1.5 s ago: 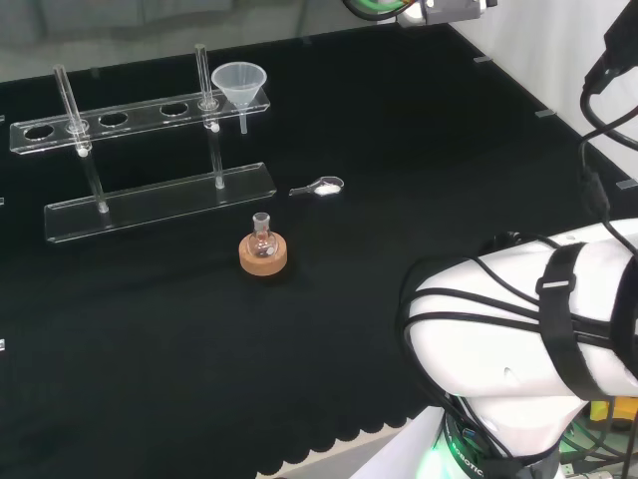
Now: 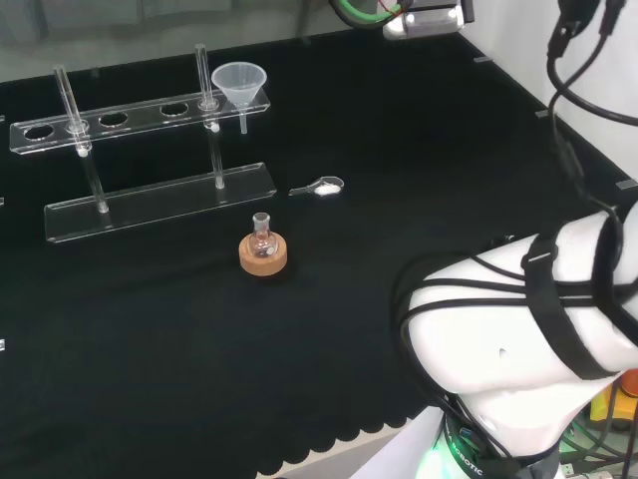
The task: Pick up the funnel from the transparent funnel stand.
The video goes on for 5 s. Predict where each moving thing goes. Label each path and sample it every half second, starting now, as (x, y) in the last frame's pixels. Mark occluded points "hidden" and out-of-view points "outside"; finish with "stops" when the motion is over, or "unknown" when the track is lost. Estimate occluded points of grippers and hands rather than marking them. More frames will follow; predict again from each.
translucent plastic funnel: (239, 86) (239, 86) (239, 86) (239, 86) (239, 86) (239, 86) (239, 86) (239, 86) (239, 86) (237, 74) (236, 62)
robot's hand: outside outside outside (261, 29) (248, 49) (237, 64) (231, 72) (230, 79) (231, 83) (246, 83) (251, 69)

